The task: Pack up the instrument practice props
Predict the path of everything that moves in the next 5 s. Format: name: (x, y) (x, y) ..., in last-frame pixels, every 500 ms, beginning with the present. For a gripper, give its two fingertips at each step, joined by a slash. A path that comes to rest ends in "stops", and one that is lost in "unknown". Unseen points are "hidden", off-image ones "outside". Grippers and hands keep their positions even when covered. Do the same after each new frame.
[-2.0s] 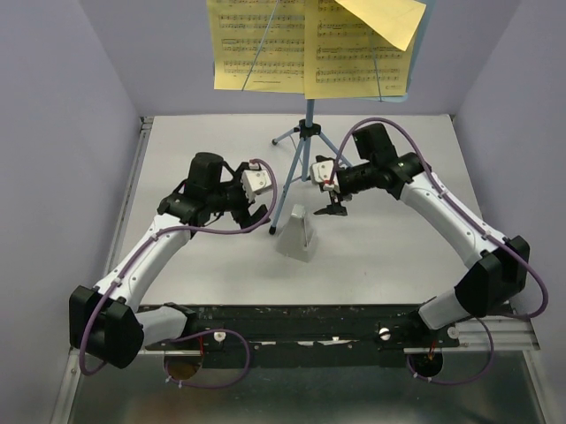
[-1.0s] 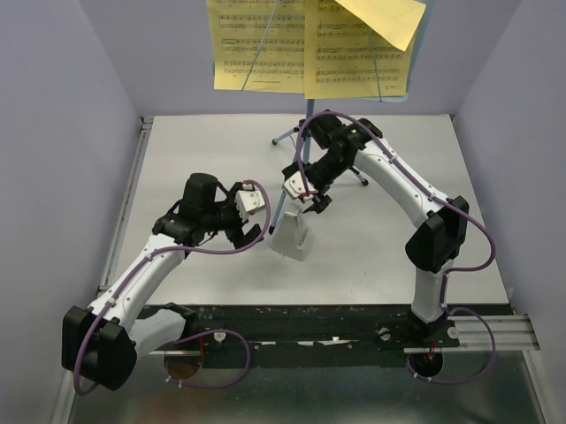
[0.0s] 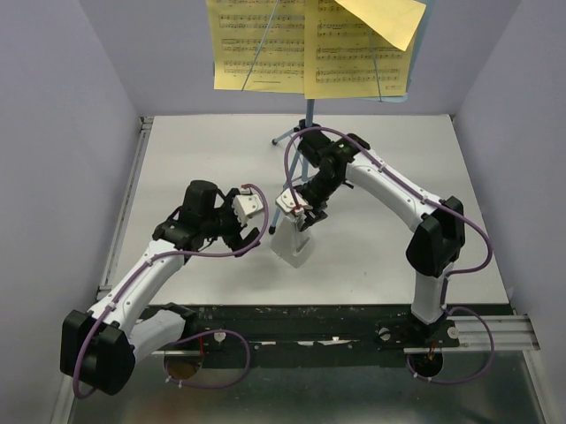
white metronome: (293, 241) (319, 252) (333, 260) (330, 251) stops
robot's left gripper: (248, 217)/(261, 243) (264, 224)/(272, 251) (281, 226)/(286, 253) (281, 223)/(285, 251) (280, 225)/(285, 252) (283, 222)/(289, 249) (300, 229)/(303, 255) (311, 240)/(312, 265) (315, 245)/(316, 270) (316, 250)/(316, 270) (316, 253)/(316, 267)
robot's right gripper: (300, 231)/(286, 216) (332, 242)/(326, 227) (337, 243)/(334, 229) (334, 242)/(333, 224) (331, 249)/(330, 221) (331, 241)/(331, 224) (333, 240)/(335, 223) stops

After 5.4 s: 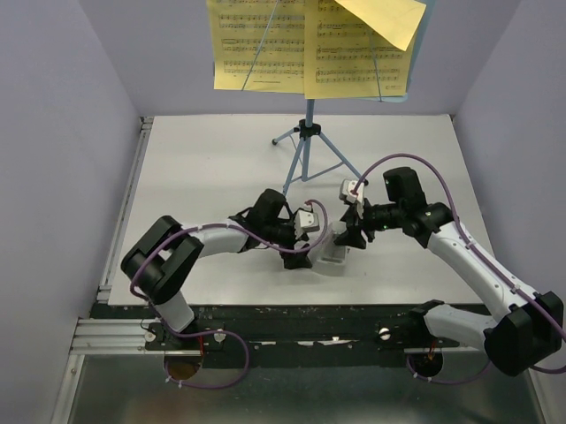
white metronome: (332, 251) (359, 238) (390, 222) (421, 205) (433, 197) (441, 190) stops
light blue music stand: (310, 102) (310, 102) (310, 102) (310, 102) (310, 102) (310, 102) (310, 102) (310, 103) (308, 106) (306, 109) (302, 117)
yellow music sheet: (361, 44) (361, 44) (361, 44) (361, 44) (361, 44) (361, 44) (361, 44) (361, 44) (358, 47) (355, 51) (351, 58)
yellow music sheet: (257, 41) (257, 41) (257, 41) (257, 41) (257, 41) (257, 41) (257, 41) (257, 41) (254, 44) (250, 47) (244, 53)
robot's left gripper: (309, 241)/(312, 266) (284, 220)/(290, 246) (279, 215)/(286, 241) (274, 221)/(281, 247) (274, 218)/(280, 244) (270, 206)/(280, 230) (261, 197)/(276, 220) (269, 182)/(285, 197) (288, 170)/(299, 182) (293, 173)/(296, 176) (283, 193)/(285, 197)
robot's right gripper: (335, 241)/(337, 225) (345, 250)/(345, 233) (378, 227)/(381, 211) (427, 197)/(430, 181) (449, 189)/(451, 174) (445, 174)/(459, 148) (388, 200)/(401, 173) (364, 184)/(375, 167) (330, 168)/(337, 151) (326, 157)/(330, 148) (323, 170)/(324, 167)

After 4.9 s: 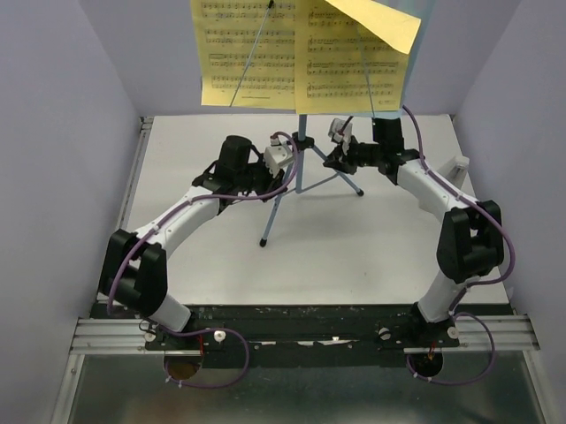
light blue music stand: (304, 112) (301, 120) (300, 123) stops
yellow music sheet: (353, 53) (349, 60) (347, 64) (346, 65) (346, 65) (346, 64) (346, 64) (347, 61) (351, 59) (356, 57) (380, 44)
robot's left gripper: (285, 186)/(288, 190) (276, 206)/(281, 219) (250, 221)/(256, 240) (231, 200)/(239, 221) (243, 150)/(249, 178) (281, 111)/(288, 145) (328, 91)/(341, 128) (342, 69)/(360, 101) (357, 67)/(373, 99) (366, 69)/(379, 102) (366, 69)/(379, 102)
robot's right gripper: (323, 164)/(324, 161) (322, 192)/(328, 169) (347, 215)/(361, 190) (387, 181)/(416, 149) (385, 115)/(419, 74) (394, 81)/(436, 32) (378, 70)/(415, 21) (380, 52)/(406, 18) (388, 38)/(398, 25) (396, 24)/(396, 24) outside

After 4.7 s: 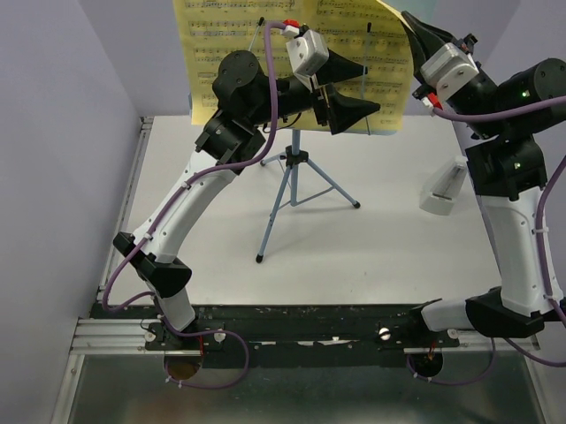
yellow music sheet: (358, 57) (395, 36) (408, 42) (418, 52) (416, 67) (398, 71) (379, 75) (273, 50) (129, 88) (120, 147) (172, 201)
robot's left gripper: (366, 69)/(379, 102) (366, 69)/(379, 102) (365, 66)/(379, 101) (345, 30)/(370, 71) (362, 35)/(374, 87) (374, 57)/(378, 79) (358, 53)/(358, 53) (214, 5)/(214, 5) (102, 34)/(102, 34) (97, 113)/(97, 113) (160, 185)/(160, 185)
robot's right gripper: (401, 12)/(401, 12) outside outside outside outside (450, 9)/(450, 9) (418, 56)/(454, 23) (371, 125)/(407, 88) (368, 150)/(399, 121) (368, 184)/(396, 158) (379, 197)/(407, 170)

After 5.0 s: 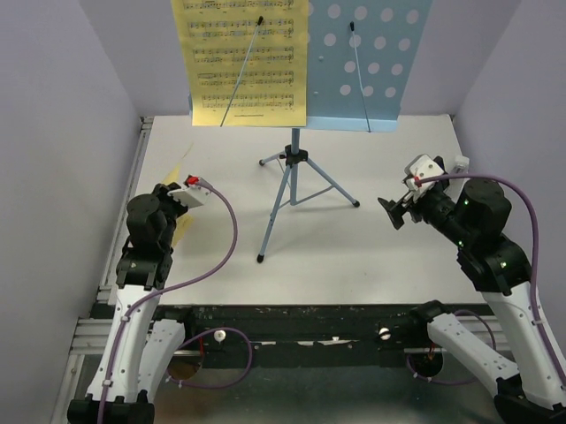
yellow music sheet: (172, 201) (179, 213) (185, 225) (191, 227) (188, 213) (186, 198) (192, 186) stops
robot's left gripper: (160, 185)/(160, 185) (171, 193)/(171, 193) (178, 208)/(178, 208) (173, 202)/(173, 202) (160, 196)/(160, 196) (169, 178)/(169, 178) (181, 172)/(181, 172) (175, 151)/(179, 161) (175, 145)/(188, 154) (202, 189)/(213, 190) (201, 208)/(210, 209)
robot's right gripper: (379, 197)/(407, 169) (373, 209)/(399, 182) (370, 213)/(394, 186) (370, 215)/(393, 188) (370, 215)/(394, 188) (371, 215)/(395, 187) (369, 216)/(392, 188) stops

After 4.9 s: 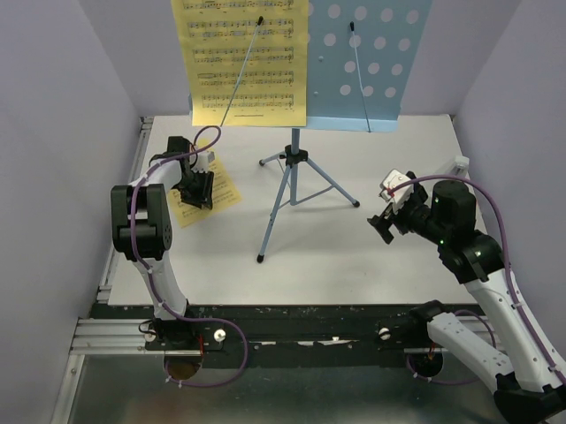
light blue music stand: (299, 125) (299, 125) (299, 125) (299, 125) (300, 124) (306, 118) (312, 112) (317, 108) stops
yellow music sheet: (195, 180) (192, 191) (180, 201) stops
yellow music sheet: (242, 59) (242, 59) (242, 59) (242, 59) (244, 59) (255, 56) (265, 54) (273, 52) stops
robot's left gripper: (202, 206)/(212, 207) (196, 216)/(203, 219) (180, 228)/(187, 232) (217, 204)/(225, 215) (269, 214)/(272, 228) (283, 213)/(285, 226) (286, 210)/(288, 223) (292, 205)/(295, 218) (251, 182)/(261, 206) (187, 77)/(222, 110) (213, 38)/(239, 62)
robot's right gripper: (368, 218)/(390, 190) (367, 219)/(388, 191) (365, 220)/(385, 191) (352, 229)/(358, 196) (333, 201)/(338, 171) (337, 183)/(343, 155) (341, 179)/(347, 151) (345, 173)/(354, 146) (361, 200)/(378, 171) (351, 131)/(367, 88) (285, 95)/(299, 61)

